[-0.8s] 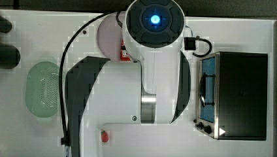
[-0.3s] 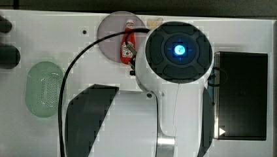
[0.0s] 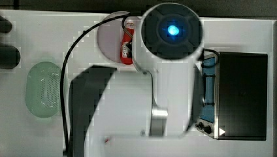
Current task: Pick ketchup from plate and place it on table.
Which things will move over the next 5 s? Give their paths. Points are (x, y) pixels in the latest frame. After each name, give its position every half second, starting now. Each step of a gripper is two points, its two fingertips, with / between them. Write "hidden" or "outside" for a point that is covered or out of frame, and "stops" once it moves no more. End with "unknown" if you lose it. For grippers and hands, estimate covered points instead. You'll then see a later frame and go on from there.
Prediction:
red ketchup bottle: (128, 43) hidden hidden hidden hidden hidden hidden (131, 38) hidden hidden hidden
gripper: (158, 75)/(137, 54) (144, 66)/(125, 55) (143, 59)/(124, 56) (140, 47)/(121, 45) (138, 47)/(121, 47) (135, 43)/(123, 42) (136, 45)/(125, 45) (138, 41)/(124, 40) (157, 36)/(140, 34) (164, 74)/(149, 71) (156, 91)/(145, 89)

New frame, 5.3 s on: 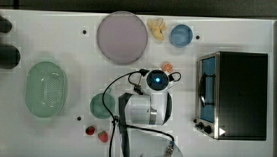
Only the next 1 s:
gripper: (155, 95)/(142, 91) (159, 87)/(142, 81) (165, 59)/(146, 46)

